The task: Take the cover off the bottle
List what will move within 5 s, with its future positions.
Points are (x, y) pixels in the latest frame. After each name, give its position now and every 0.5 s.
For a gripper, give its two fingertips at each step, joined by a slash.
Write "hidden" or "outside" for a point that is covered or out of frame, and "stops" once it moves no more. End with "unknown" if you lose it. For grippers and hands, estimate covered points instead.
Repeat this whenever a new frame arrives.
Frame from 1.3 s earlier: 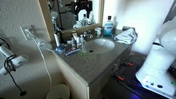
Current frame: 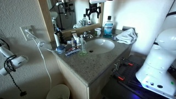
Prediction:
black bottle cap: (109, 18) (109, 18) (109, 18) (109, 18) (109, 18) (109, 17) (109, 16) (108, 14) (107, 13) (105, 13) (104, 14)
gripper: (97, 18)/(90, 20) (103, 17)/(96, 18) (109, 17)/(102, 17) (113, 16)/(106, 16) (113, 16)/(106, 16) (111, 18)/(107, 18) (111, 17)/(108, 17) (110, 14)/(106, 14) (109, 12)/(105, 12) (106, 13)/(103, 13) (106, 14)/(102, 13)

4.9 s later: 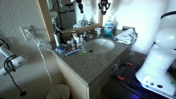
black bottle cap: (104, 13) (106, 17) (111, 27) (114, 32) (117, 34) (117, 36) (119, 36) (119, 38) (118, 39) stops
gripper: (106, 13)/(102, 13) (108, 17)/(104, 17) (113, 27)/(109, 27) (118, 32)/(114, 31) (119, 34)/(115, 34) (118, 37)/(115, 36) (121, 37)/(117, 36) (120, 38)/(117, 37) (122, 38)/(116, 37) (121, 36)/(114, 34) (123, 29)/(115, 28)

